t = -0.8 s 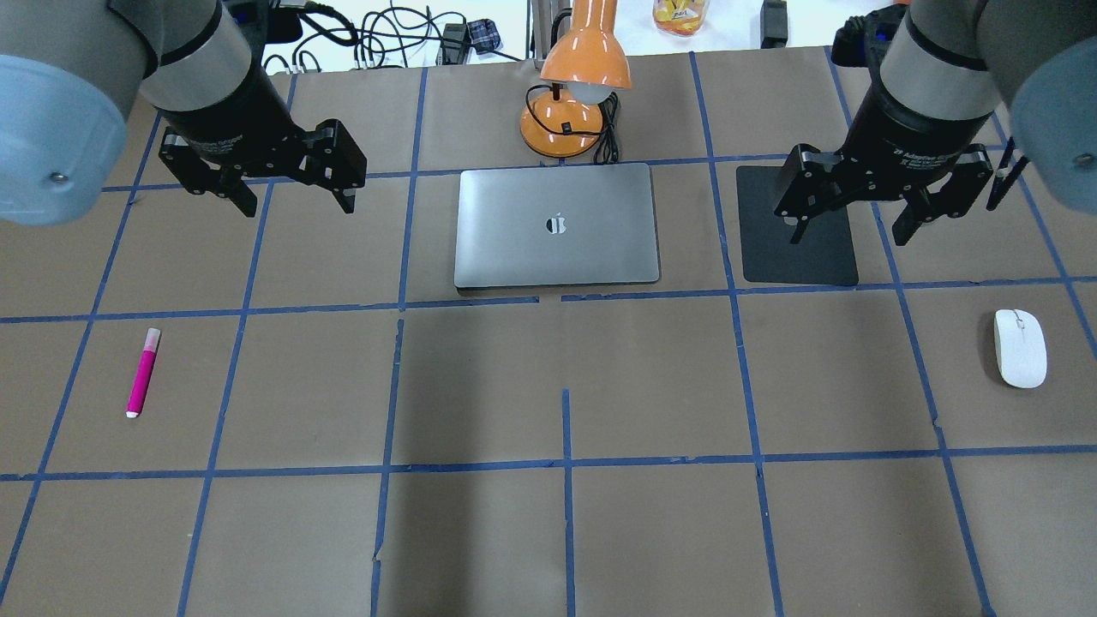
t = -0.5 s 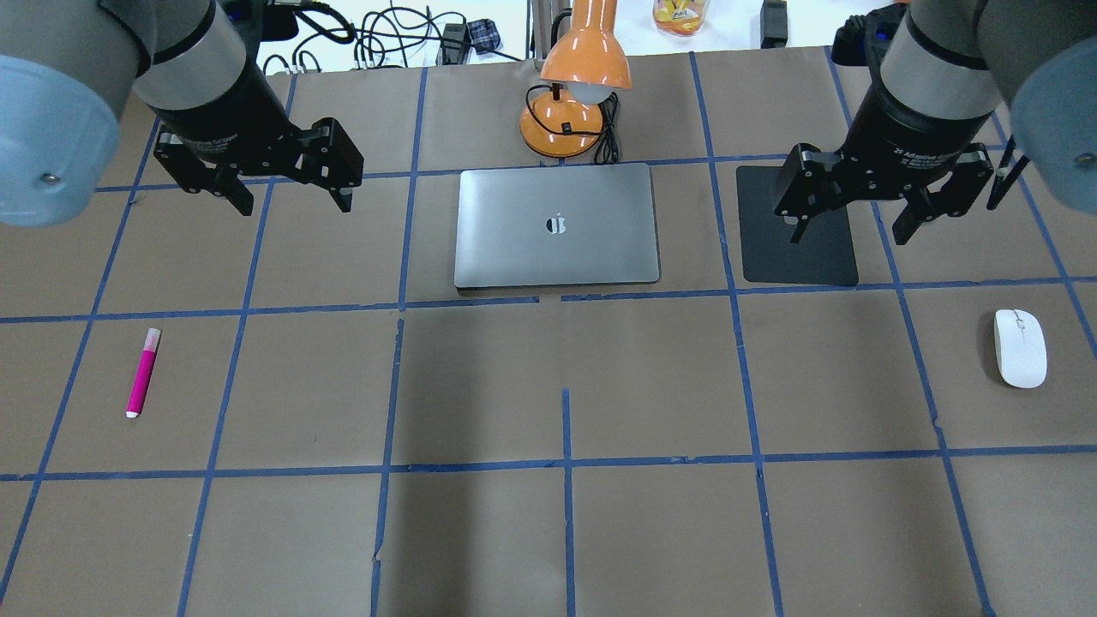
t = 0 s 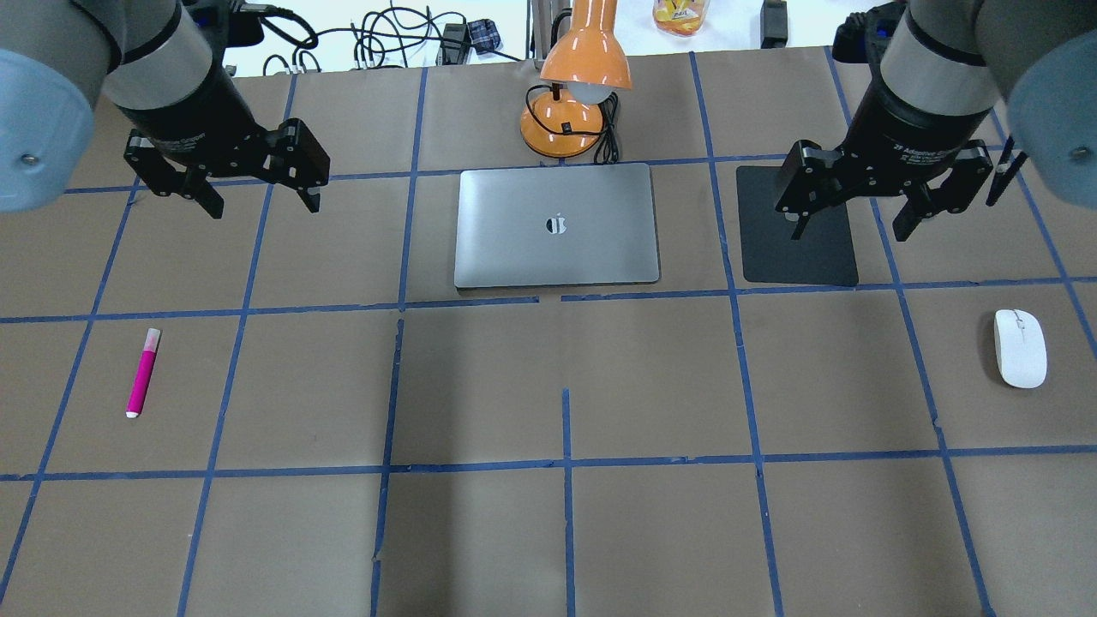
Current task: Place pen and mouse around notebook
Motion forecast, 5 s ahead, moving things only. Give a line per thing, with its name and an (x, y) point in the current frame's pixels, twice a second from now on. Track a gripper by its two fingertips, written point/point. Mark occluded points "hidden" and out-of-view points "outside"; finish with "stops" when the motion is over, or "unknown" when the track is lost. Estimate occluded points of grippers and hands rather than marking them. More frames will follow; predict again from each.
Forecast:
pink pen: (144, 374) (144, 374) (144, 374) (144, 374) (143, 372) (140, 366) (144, 363) (154, 362) (151, 363) (155, 356) (266, 348)
robot's left gripper: (226, 213)/(314, 207) (151, 272)/(228, 266) (120, 335)/(186, 333) (113, 371)/(170, 372) (132, 385)/(170, 383) (149, 381)/(154, 381) (152, 373)/(157, 373) (148, 374)/(168, 374) (146, 373)/(168, 373) (148, 366)/(162, 366) (209, 329)/(225, 325)
robot's right gripper: (795, 233)/(891, 234) (829, 231)/(924, 236) (966, 222)/(1058, 236) (1013, 265)/(1095, 282) (1004, 305)/(1079, 321) (986, 322)/(1057, 338) (986, 331)/(1056, 347) (994, 339)/(1063, 357) (993, 340)/(1063, 358) (992, 341)/(1058, 359) (995, 345)/(1050, 360)

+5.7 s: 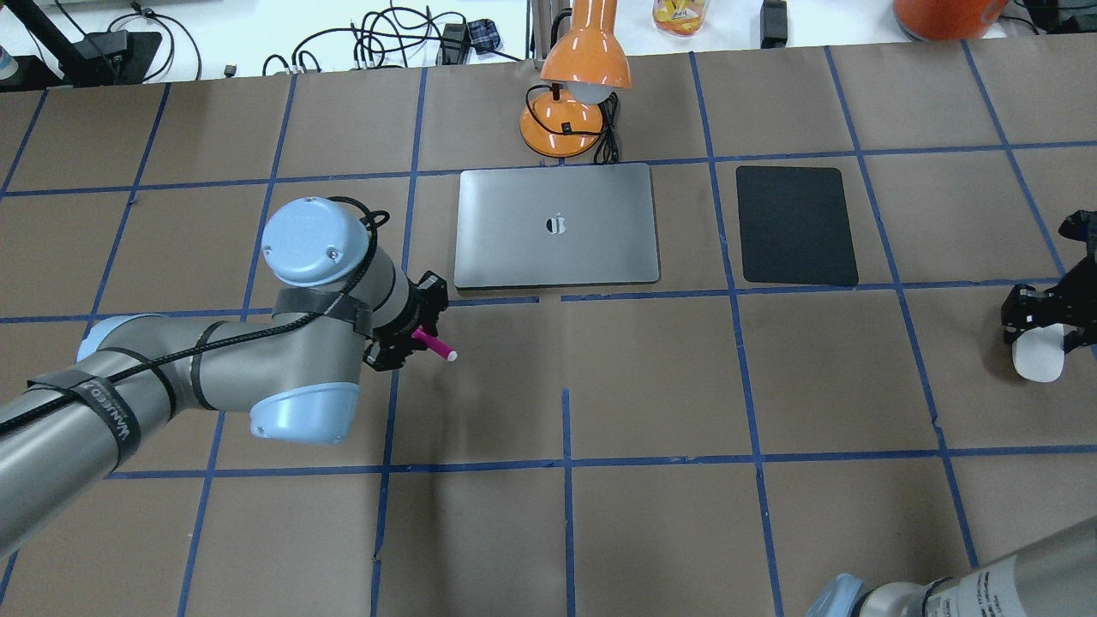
pink pen: (422, 338) (480, 337) (539, 336) (580, 335) (577, 330) stops
white computer mouse: (1037, 344) (990, 301) (942, 257) (896, 224) (854, 216) (812, 209) (800, 206) stops
robot's left gripper: (420, 345)/(430, 333) (546, 359)/(550, 344) (579, 350)/(581, 335) (588, 346)/(590, 332) (572, 343)/(576, 311) (505, 311)/(526, 251) (371, 272)/(436, 227) (312, 228)/(398, 224) (273, 220)/(362, 228) (270, 227)/(360, 229) (268, 230)/(359, 228)
robot's right gripper: (1010, 338)/(1056, 349) (1004, 286)/(1051, 291) (932, 243)/(977, 242) (855, 215)/(897, 215) (800, 213)/(839, 214) (783, 209)/(821, 210) (778, 207)/(815, 208) (764, 189)/(823, 189) (773, 188)/(847, 185) (802, 216)/(896, 215) (790, 224)/(888, 221)

